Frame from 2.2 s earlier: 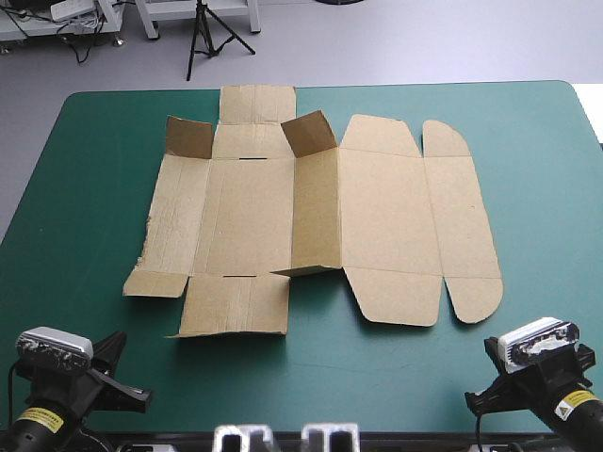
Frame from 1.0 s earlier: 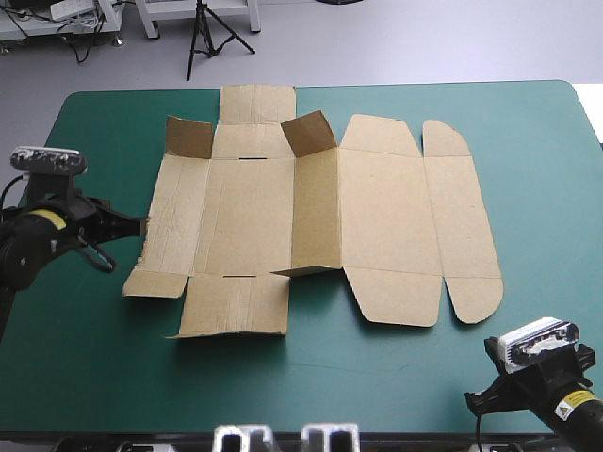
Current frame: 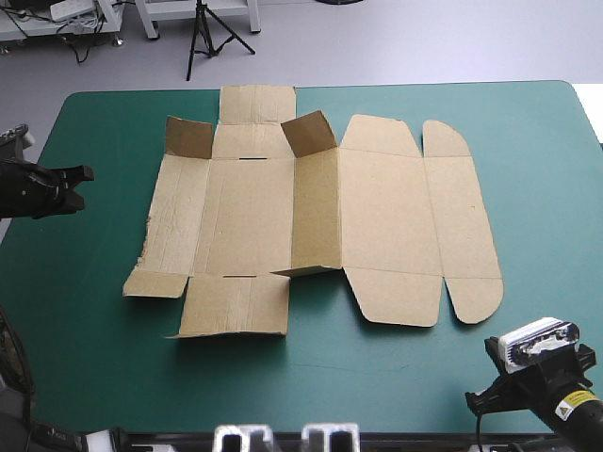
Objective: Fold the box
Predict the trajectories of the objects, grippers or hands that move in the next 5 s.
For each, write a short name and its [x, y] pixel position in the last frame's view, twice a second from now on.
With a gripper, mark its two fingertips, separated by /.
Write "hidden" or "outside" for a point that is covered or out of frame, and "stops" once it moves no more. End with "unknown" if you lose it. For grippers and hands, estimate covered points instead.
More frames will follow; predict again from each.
brown cardboard box: [316, 217] [316, 217] [316, 217] [317, 216] [318, 216] [313, 218] [315, 226] [329, 244] [338, 256] [332, 258] [331, 256]
left gripper: [82, 199]/[84, 206] [119, 214]/[115, 224] [157, 229]/[146, 241] [184, 232]/[175, 240] [194, 228]/[189, 233] [185, 208]/[181, 213] [201, 177]/[197, 183] [244, 162]/[242, 168] [274, 146]/[274, 152] [271, 149]/[271, 155] [277, 149]/[277, 155]
right gripper: [485, 341]/[493, 337] [486, 340]/[493, 337] [486, 340]/[494, 336] [486, 339]/[494, 336] [486, 339]/[494, 336] [486, 339]/[493, 336] [490, 335]/[497, 332] [502, 324]/[509, 320] [515, 312]/[522, 308] [519, 264]/[527, 261] [504, 177]/[512, 173]

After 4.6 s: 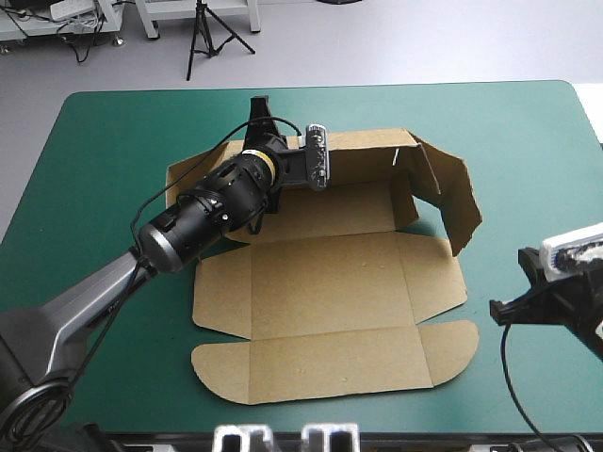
right gripper: [519, 251]/[528, 248] [500, 157]/[507, 152] [476, 96]/[483, 91] [457, 90]/[460, 85] [444, 111]/[445, 106] [438, 129]/[438, 123] [428, 142]/[428, 137] [423, 166]/[423, 161] [420, 187]/[420, 181] [421, 191]/[420, 186] [414, 199]/[412, 193]

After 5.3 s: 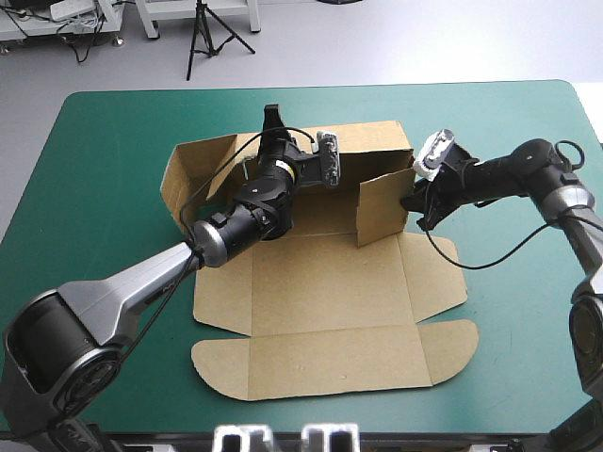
brown cardboard box: [321, 256] [320, 255] [320, 251] [320, 248] [321, 244] [324, 239] [322, 248] [321, 291] [340, 301] [350, 301] [351, 301]
left gripper: [285, 151]/[285, 157] [285, 150]/[285, 156] [281, 149]/[281, 156] [277, 148]/[278, 155] [279, 143]/[282, 164] [281, 129]/[297, 185] [237, 122]/[278, 179] [172, 119]/[228, 169] [142, 121]/[199, 170] [140, 122]/[197, 171] [132, 132]/[193, 176]
right gripper: [402, 205]/[400, 200] [390, 201]/[389, 195] [382, 188]/[382, 182] [374, 174]/[375, 168] [371, 162]/[374, 155] [383, 153]/[388, 147] [400, 162]/[408, 158] [417, 199]/[426, 196] [429, 213]/[438, 212] [415, 194]/[424, 192] [416, 171]/[439, 170]

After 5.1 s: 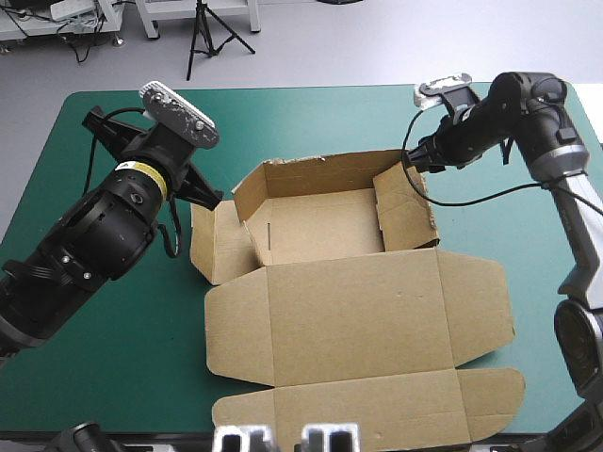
brown cardboard box: [351, 301] [351, 301] [351, 301] [350, 301] [367, 264] [363, 210] [336, 179] [321, 171] [315, 168] [323, 168] [329, 168]
left gripper: [131, 133]/[192, 177] [122, 171]/[174, 202] [107, 183]/[133, 206] [107, 192]/[115, 206] [127, 178]/[131, 185] [145, 155]/[146, 161] [140, 143]/[141, 148] [150, 129]/[151, 135] [176, 112]/[177, 117] [196, 111]/[197, 117] [209, 116]/[210, 122]
right gripper: [416, 169]/[441, 168] [425, 172]/[450, 173] [417, 194]/[440, 192] [412, 206]/[426, 204] [432, 162]/[441, 160] [467, 118]/[477, 114] [475, 96]/[485, 93] [452, 87]/[461, 84] [424, 81]/[433, 78] stops

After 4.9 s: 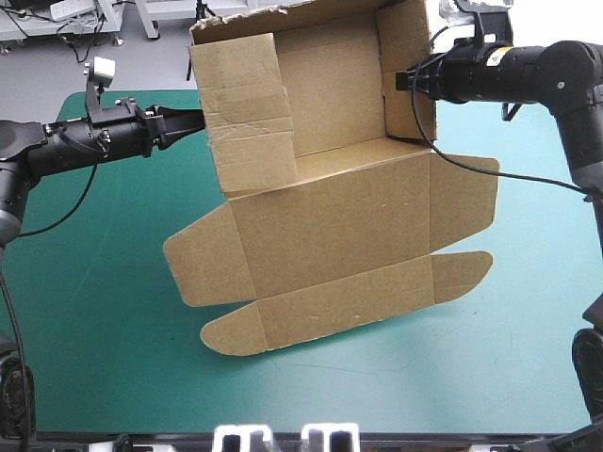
brown cardboard box: [329, 169] [329, 168] [334, 168] [330, 168] [320, 171] [318, 173] [331, 169] [344, 165] [311, 161] [302, 147] [327, 155]
left gripper: [208, 116]/[209, 121] [211, 119]/[212, 125] [219, 120]/[220, 126] [219, 127]/[220, 134] [212, 136]/[213, 143] [197, 134]/[198, 142] [172, 120]/[173, 127] [147, 106]/[149, 113] [86, 123]/[88, 129] [76, 118]/[77, 124] [161, 83]/[163, 90]
right gripper: [421, 78]/[431, 75] [421, 78]/[431, 75] [423, 78]/[433, 75] [420, 79]/[430, 77] [415, 83]/[424, 80] [425, 85]/[435, 82] [457, 83]/[467, 81] [489, 81]/[499, 80] [504, 87]/[514, 87] [499, 75]/[510, 75] [487, 66]/[497, 65]

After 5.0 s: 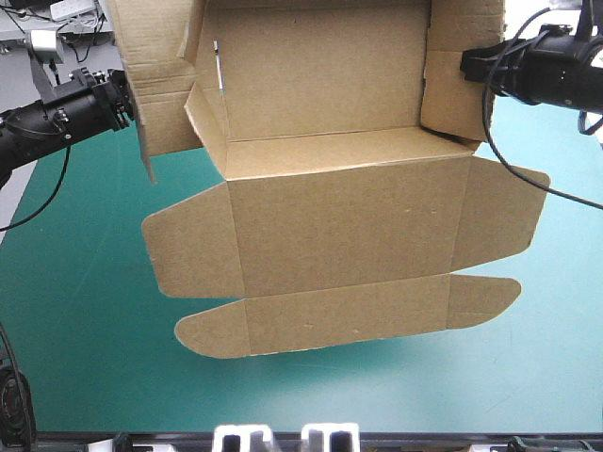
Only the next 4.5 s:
brown cardboard box: [328, 155] [338, 146] [344, 144] [348, 149] [351, 151] [337, 153] [319, 157] [295, 173] [300, 207] [314, 262]
left gripper: [164, 82]/[166, 89] [167, 80]/[169, 87] [209, 93]/[210, 100] [221, 95]/[222, 103] [220, 99]/[231, 114] [218, 100]/[231, 116] [213, 102]/[227, 116] [195, 108]/[207, 114] [186, 130]/[198, 129] [207, 180]/[219, 179]
right gripper: [486, 66]/[497, 65] [479, 64]/[489, 62] [473, 67]/[483, 65] [473, 67]/[483, 65] [473, 68]/[483, 66] [456, 72]/[467, 70] [435, 79]/[445, 77] [400, 95]/[411, 93] [391, 116]/[401, 114] [383, 155]/[393, 153]

